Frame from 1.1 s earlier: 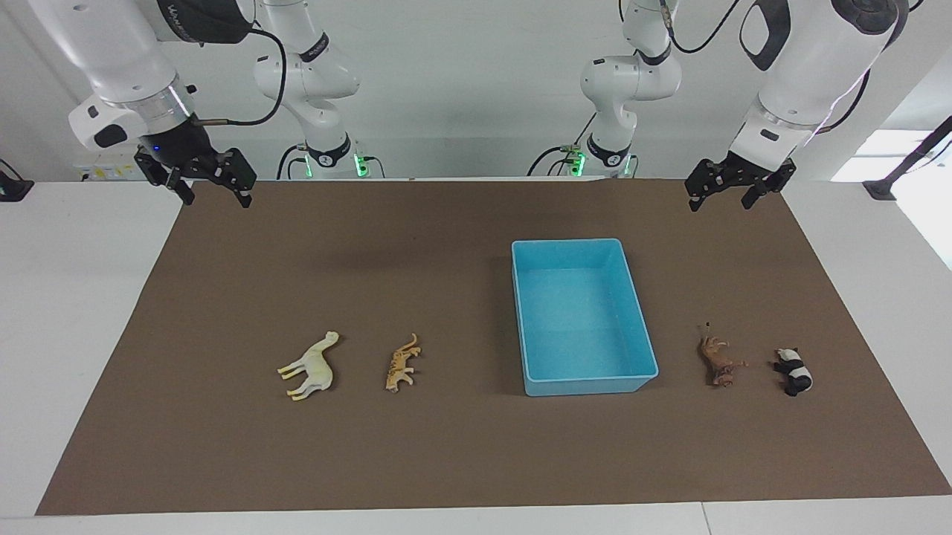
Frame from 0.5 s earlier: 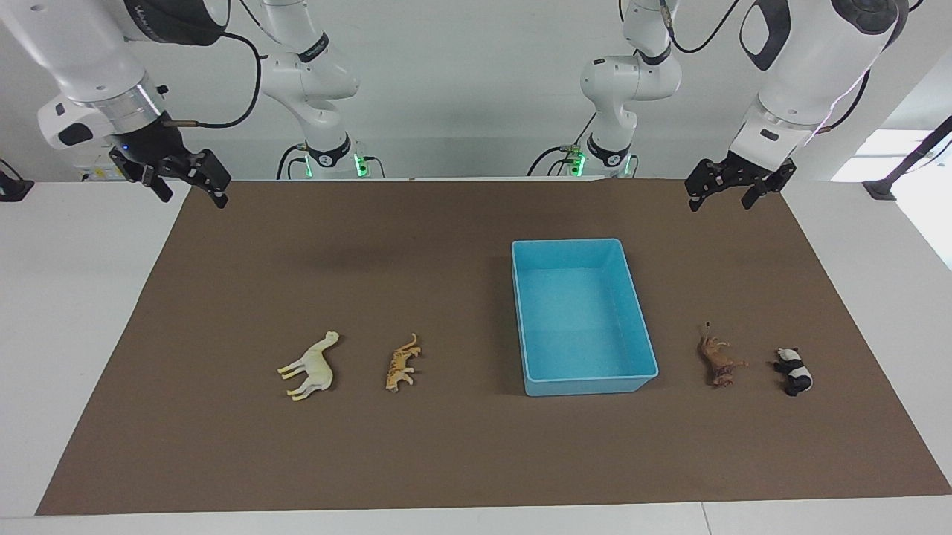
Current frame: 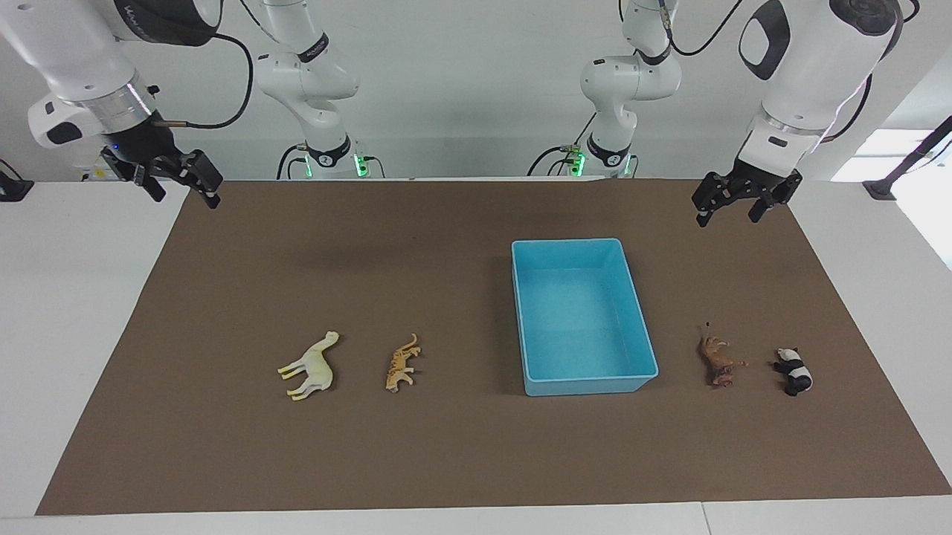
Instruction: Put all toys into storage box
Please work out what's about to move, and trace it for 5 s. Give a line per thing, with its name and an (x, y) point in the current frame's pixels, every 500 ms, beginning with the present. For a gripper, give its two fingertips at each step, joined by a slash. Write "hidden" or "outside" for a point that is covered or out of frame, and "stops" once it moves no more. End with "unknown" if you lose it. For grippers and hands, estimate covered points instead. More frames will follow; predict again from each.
cream toy horse: (312, 367) (312, 367) (312, 367) (312, 367) (312, 367) (312, 368) (312, 371) (309, 375) (383, 342) (472, 302) (554, 294)
brown toy lion: (718, 360) (718, 360) (718, 360) (718, 360) (720, 361) (729, 358) (753, 333) (632, 316) (599, 311) (585, 308) (586, 307)
robot's left gripper: (707, 225)/(755, 220) (750, 296)/(796, 287) (722, 349)/(764, 341) (708, 354)/(749, 348) (702, 352)/(739, 348) (711, 356)/(725, 353) (734, 327)/(748, 323) (610, 295)/(625, 290) (637, 282)/(677, 268) (784, 323)/(830, 312) (792, 380)/(836, 371)
robot's right gripper: (162, 198)/(213, 205) (167, 214)/(220, 218) (200, 259)/(252, 260) (247, 323)/(298, 313) (273, 361)/(320, 348) (281, 372)/(327, 359) (289, 376)/(332, 363) (303, 376)/(323, 370) (313, 361)/(334, 355) (463, 300)/(485, 297) (556, 291)/(575, 285)

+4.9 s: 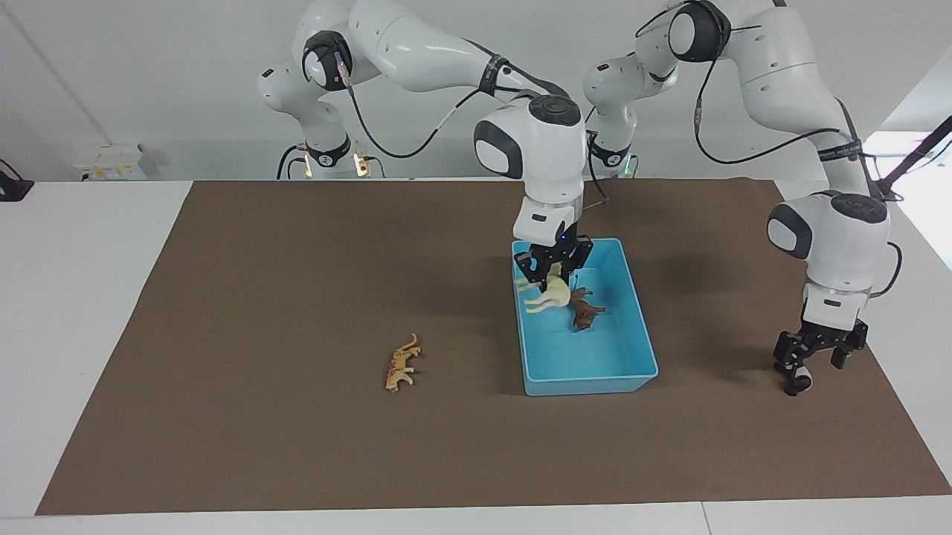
cream toy horse: (552, 291) (562, 306) (552, 311) stops
orange toy tiger: (402, 364) (402, 364) (402, 364) (402, 364) (402, 365) (401, 368) (400, 372) (446, 341) (567, 297) (578, 367) (577, 366)
brown toy lion: (583, 308) (595, 304) stops
toy panda: (793, 372) (793, 372) (794, 373) (772, 352) (651, 299) (580, 307) stops
robot's left gripper: (795, 375)/(839, 365) (790, 379)/(833, 371) (785, 380)/(812, 374) (788, 359)/(804, 352) (630, 298)/(644, 289) (592, 295)/(622, 277) (655, 232)/(697, 219) (699, 224)/(743, 217) (693, 224)/(740, 221) (691, 212)/(739, 211) (695, 211)/(743, 209)
robot's right gripper: (544, 292)/(564, 286) (560, 287)/(596, 281) (454, 287)/(506, 290) (364, 346)/(414, 352) (379, 376)/(423, 382) (378, 373)/(420, 379) (396, 371)/(414, 374) (438, 339)/(454, 341) (561, 297)/(577, 294) (549, 296)/(587, 295) (400, 305)/(457, 304)

